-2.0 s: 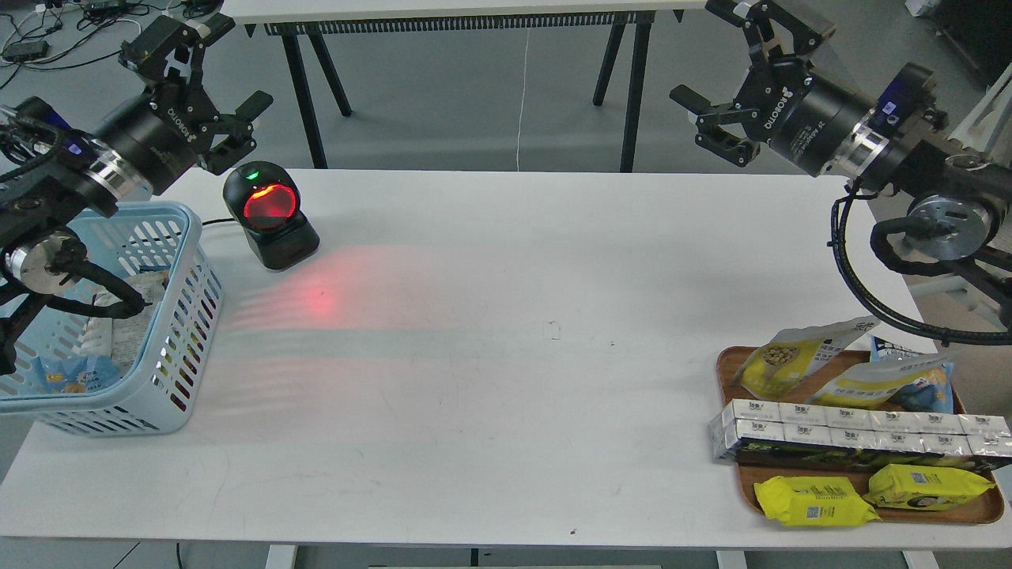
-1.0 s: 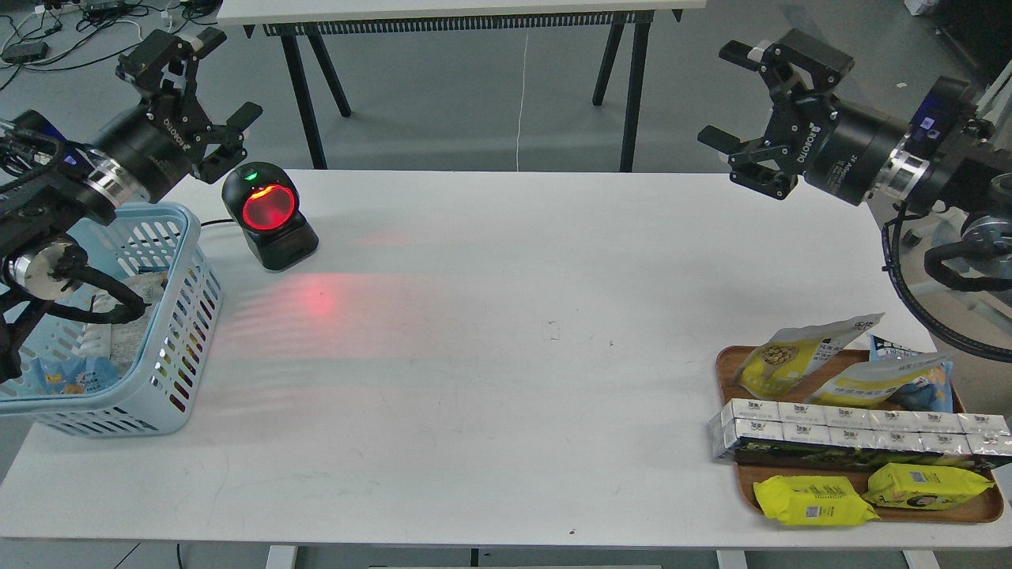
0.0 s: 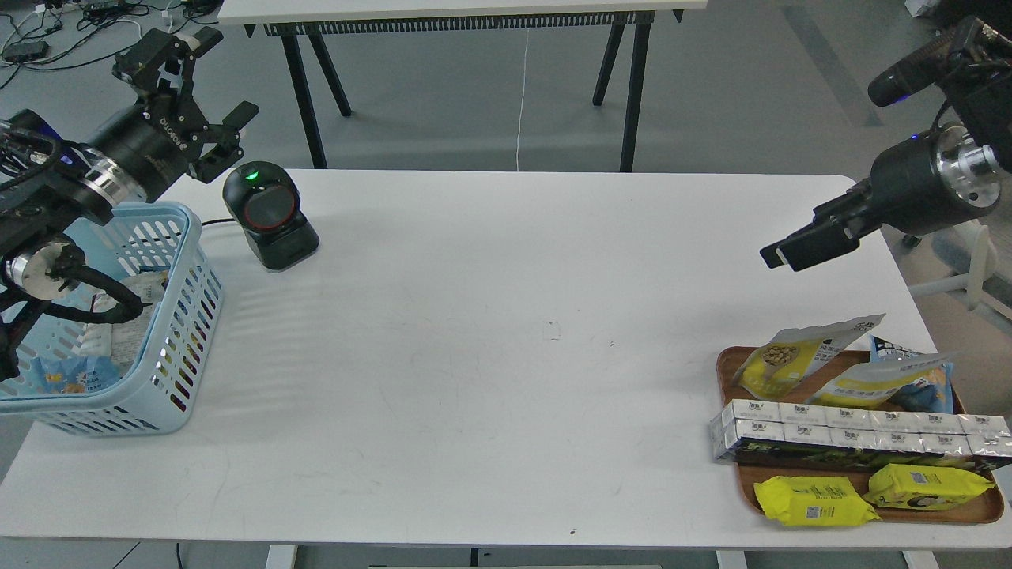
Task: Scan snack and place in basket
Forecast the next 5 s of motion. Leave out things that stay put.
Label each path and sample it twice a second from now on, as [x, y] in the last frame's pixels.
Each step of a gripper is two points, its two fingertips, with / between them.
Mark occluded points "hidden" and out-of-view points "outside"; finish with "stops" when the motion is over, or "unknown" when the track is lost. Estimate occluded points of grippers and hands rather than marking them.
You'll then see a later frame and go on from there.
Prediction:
yellow and white snack pouch: [795, 357] [795, 357] [795, 358] [794, 358] [794, 359] [794, 354] [792, 350] [727, 307] [623, 271] [525, 335] [499, 358]
robot's left gripper: [227, 52]/[258, 119] [226, 54]/[256, 121] [227, 56]/[257, 122] [221, 61]/[250, 127] [222, 64]/[251, 129] [220, 63]/[250, 129] [221, 63]/[250, 129] [221, 63]/[250, 129] [212, 68]/[241, 132] stops
robot's right gripper: [771, 253]/[822, 219] [840, 329]/[867, 260] [853, 357]/[872, 287] [819, 362]/[838, 300] [801, 349]/[814, 311] [798, 344]/[803, 329] [792, 334]/[792, 334] [765, 288]/[765, 288] [647, 244]/[647, 244] [526, 313]/[526, 313] [497, 360]/[494, 335]

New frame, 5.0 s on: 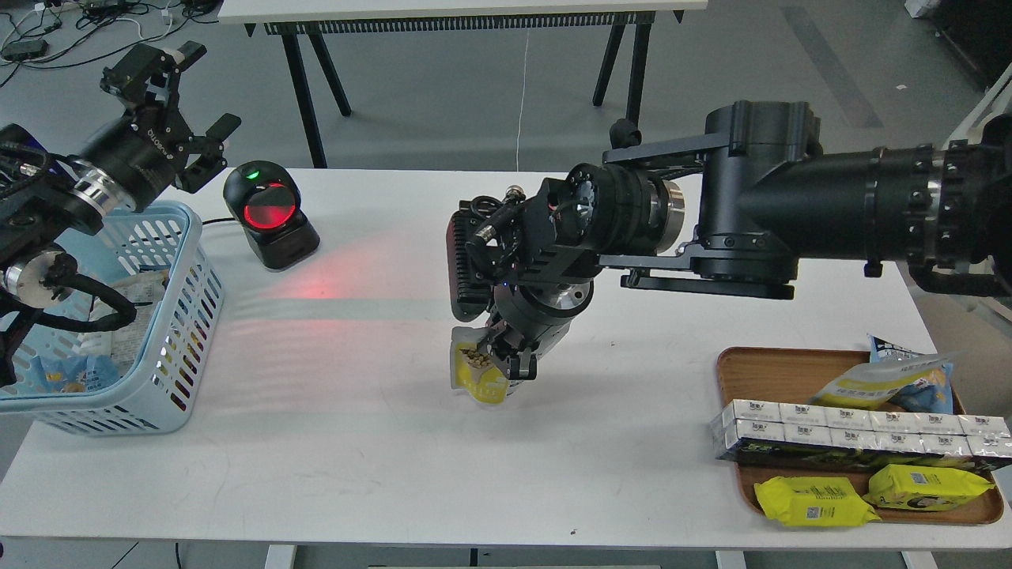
robot's left gripper: [210, 66]/[239, 131] [209, 66]/[239, 131] [222, 42]/[255, 109] outside/[225, 27] outside outside outside [703, 212]/[649, 155] [569, 334]/[533, 274] [505, 361]/[470, 311] [519, 383]/[501, 358]
robot's right gripper: [495, 361]/[492, 332] [473, 375]/[474, 302] [465, 211]/[505, 163] [628, 30]/[672, 49] [757, 9]/[748, 81] [801, 25]/[765, 100] [802, 47]/[768, 119] [841, 44]/[788, 118] [897, 36]/[830, 109] [892, 38]/[826, 110] [893, 45]/[827, 116]

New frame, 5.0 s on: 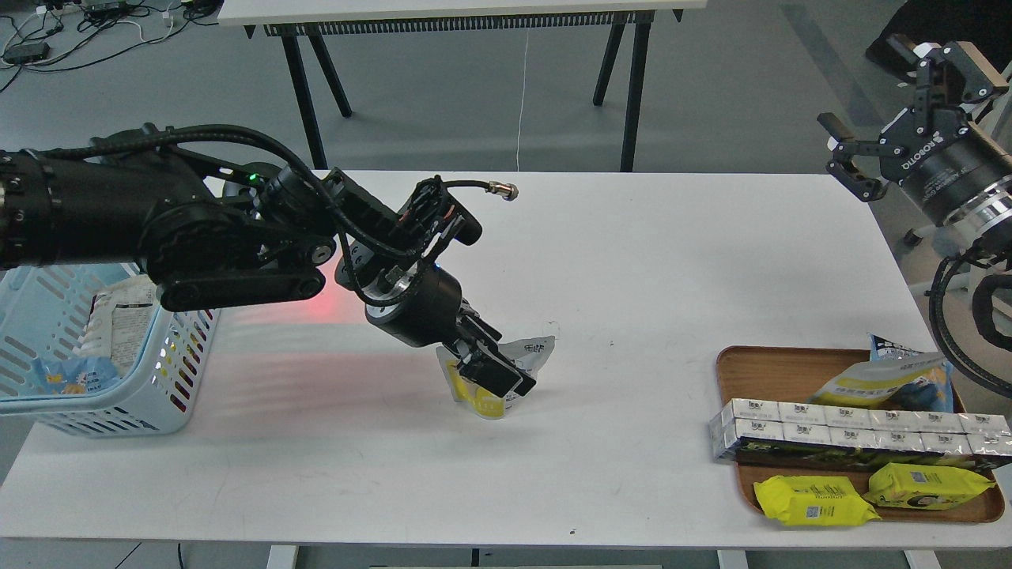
yellow and white snack pouch: [496, 375] [492, 379] [479, 369] [396, 254] [315, 197] [171, 113] [125, 173] [79, 232] [50, 298] stops
robot's left gripper: [518, 385]/[498, 357] [504, 367]/[504, 367] [491, 349]/[491, 349] [402, 231]/[402, 231] [339, 184]/[339, 184] [154, 71]/[154, 71] outside [15, 217]/[15, 217] [45, 233]/[29, 226] [154, 80]/[101, 65] outside
robot's right gripper: [893, 44]/[827, 115] [893, 52]/[827, 122] [893, 61]/[829, 130] [901, 46]/[832, 117] [903, 42]/[833, 113] [906, 42]/[835, 112] [903, 45]/[833, 115] [899, 45]/[829, 115] [900, 45]/[830, 115] [899, 45]/[830, 115] outside/[821, 70]

